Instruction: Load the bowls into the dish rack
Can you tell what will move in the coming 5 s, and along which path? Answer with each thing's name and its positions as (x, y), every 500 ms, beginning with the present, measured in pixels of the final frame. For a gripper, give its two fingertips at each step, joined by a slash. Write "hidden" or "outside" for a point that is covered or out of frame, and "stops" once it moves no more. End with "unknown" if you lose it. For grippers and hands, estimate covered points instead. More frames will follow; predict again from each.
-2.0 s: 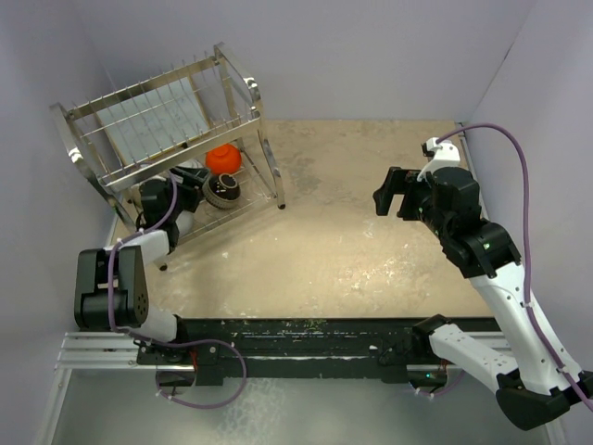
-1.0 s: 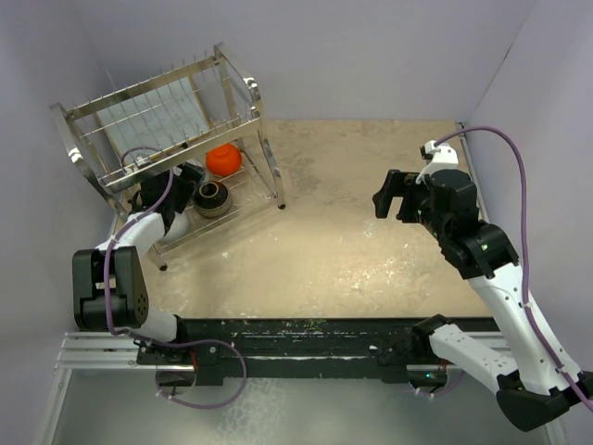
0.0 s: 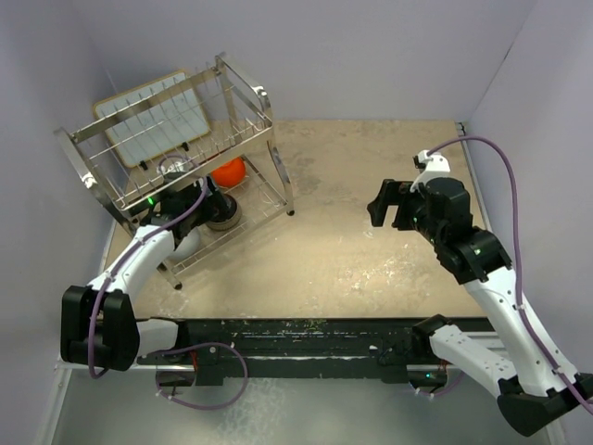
robot's left gripper: (201, 214)/(226, 200) (204, 200)/(225, 186) (204, 197)/(224, 186) (206, 194)/(225, 188) (209, 196)/(229, 195) (209, 201)/(229, 203) (213, 219)/(232, 223) (222, 233)/(241, 238) (241, 246)/(263, 254) (275, 271)/(299, 288) (278, 264)/(302, 280)
robot's right gripper: (371, 204)/(405, 204) (374, 205)/(408, 205) (373, 208)/(407, 207) (371, 210)/(405, 209) (370, 207)/(403, 207) (370, 208)/(403, 207) (369, 212)/(401, 211) (368, 213)/(401, 213) stops

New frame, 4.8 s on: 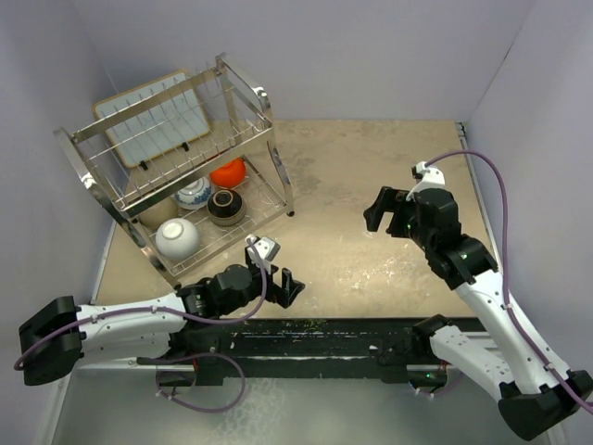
robot's left gripper: (279, 266)/(303, 282) (277, 262)/(302, 278) (277, 263)/(302, 278) (275, 264)/(300, 279) (274, 264)/(299, 278) (273, 263)/(298, 277) (272, 262)/(298, 276) (272, 262)/(297, 276) (271, 262)/(297, 276) (268, 263)/(294, 276) (265, 261)/(292, 274)

